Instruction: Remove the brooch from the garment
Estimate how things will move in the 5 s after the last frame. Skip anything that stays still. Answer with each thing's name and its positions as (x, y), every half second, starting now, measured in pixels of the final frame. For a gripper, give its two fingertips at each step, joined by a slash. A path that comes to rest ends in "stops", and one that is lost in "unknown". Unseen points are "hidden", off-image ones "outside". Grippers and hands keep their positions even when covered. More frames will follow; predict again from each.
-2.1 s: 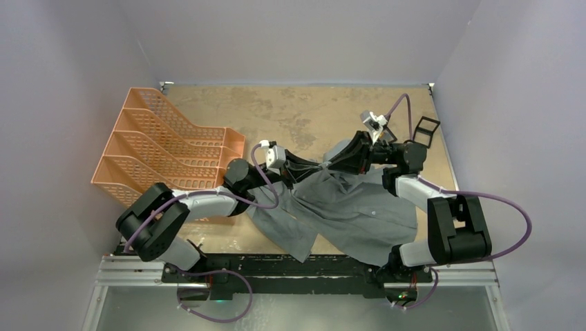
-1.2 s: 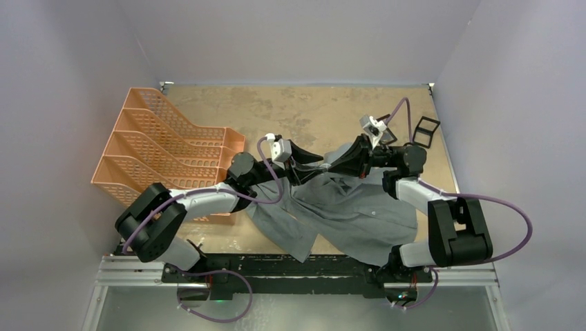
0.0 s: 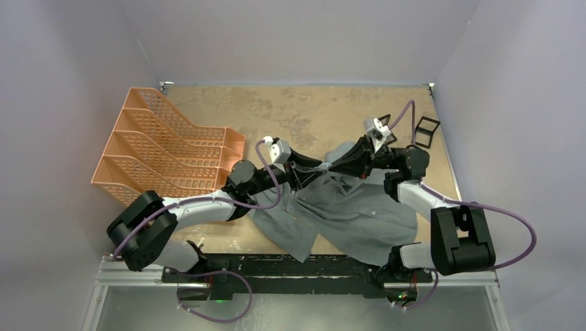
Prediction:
small round brooch: (325, 166) (325, 165) (321, 161) (320, 161) (320, 160) (317, 163) (319, 159) (319, 159) (319, 159) (320, 159) (314, 157)
robot's left gripper: (323, 163)/(326, 170) (325, 164)/(328, 171) (325, 160)/(327, 165) (325, 161)/(326, 164) (322, 159)/(323, 161) (316, 162)/(318, 164) (305, 156)/(311, 164) (309, 152)/(314, 163) (317, 155)/(318, 162) (318, 158)/(318, 159) (312, 156)/(313, 157)
robot's right gripper: (328, 167)/(328, 167) (330, 163)/(330, 163) (325, 159)/(325, 159) (325, 159)/(325, 159) (324, 158)/(324, 158) (321, 161)/(321, 161) (324, 157)/(324, 157) (324, 158)/(324, 158) (324, 159)/(324, 159) (324, 159)/(324, 159) (324, 158)/(325, 149)

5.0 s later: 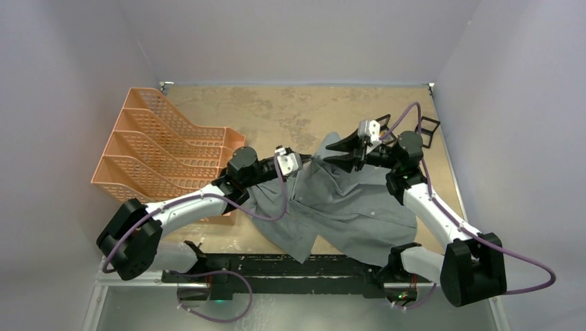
small round brooch: (314, 157) hidden hidden hidden hidden hidden hidden hidden (304, 172) (307, 177) (309, 182)
robot's left gripper: (312, 157)/(312, 158) (307, 156)/(308, 157) (306, 158)/(306, 159) (301, 157)/(302, 158) (287, 152)/(288, 153) (274, 148)/(275, 149) (283, 160)/(283, 161) (291, 165)/(292, 166) (299, 168)/(299, 169) (305, 176)/(305, 177) (306, 181)/(306, 182)
robot's right gripper: (324, 158)/(326, 147) (317, 165)/(322, 153) (311, 169)/(315, 161) (311, 168)/(311, 168) (312, 164)/(312, 164) (312, 140)/(312, 140) (318, 146)/(330, 137) (310, 166)/(324, 148) (310, 179)/(316, 157) (310, 184)/(310, 167) (309, 186)/(309, 176)

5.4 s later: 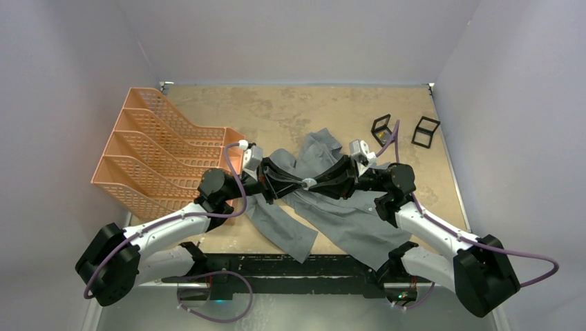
small round brooch: (309, 184) (308, 184) (308, 183) (307, 182) (307, 180) (305, 179) (304, 180) (303, 181) (301, 177) (299, 173) (303, 166)
robot's left gripper: (306, 183)/(306, 184) (306, 183)/(306, 184) (305, 182)/(305, 183) (305, 180)/(305, 181) (305, 180)/(305, 181) (304, 180)/(304, 181) (303, 181)/(303, 182) (302, 181)/(302, 182) (298, 178)/(298, 179) (296, 172)/(297, 173) (302, 165)/(303, 166)
robot's right gripper: (309, 187)/(308, 181) (308, 190)/(307, 180) (308, 189)/(307, 181) (307, 187)/(306, 180) (306, 183)/(306, 180) (306, 180)/(306, 179) (306, 179)/(306, 178) (307, 180)/(307, 179) (311, 176)/(312, 170) (311, 169)/(321, 155) (311, 157)/(320, 161)

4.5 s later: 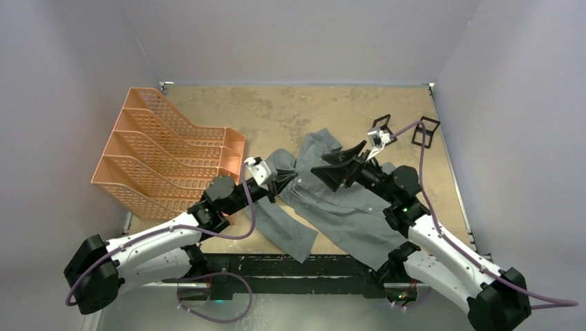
small round brooch: (299, 173) (303, 166) (309, 160) (310, 162) (312, 161) (314, 159) (322, 157) (321, 165) (319, 168) stops
robot's left gripper: (296, 172)/(297, 173) (303, 164)/(303, 165) (306, 161)/(306, 162) (308, 164)/(308, 165) (311, 163)/(311, 164) (311, 163)/(312, 166) (304, 151)/(310, 166) (299, 151)/(306, 163) (310, 153)/(312, 159) (314, 159)/(315, 163) (316, 165)/(317, 165)
robot's right gripper: (312, 168)/(322, 156) (312, 156)/(320, 161) (316, 146)/(324, 155) (316, 152)/(320, 158) (314, 157)/(316, 160) (314, 158)/(314, 158) (327, 152)/(327, 152) (323, 157)/(323, 157) (322, 161)/(322, 161) (319, 161)/(319, 161) (317, 162)/(317, 162)

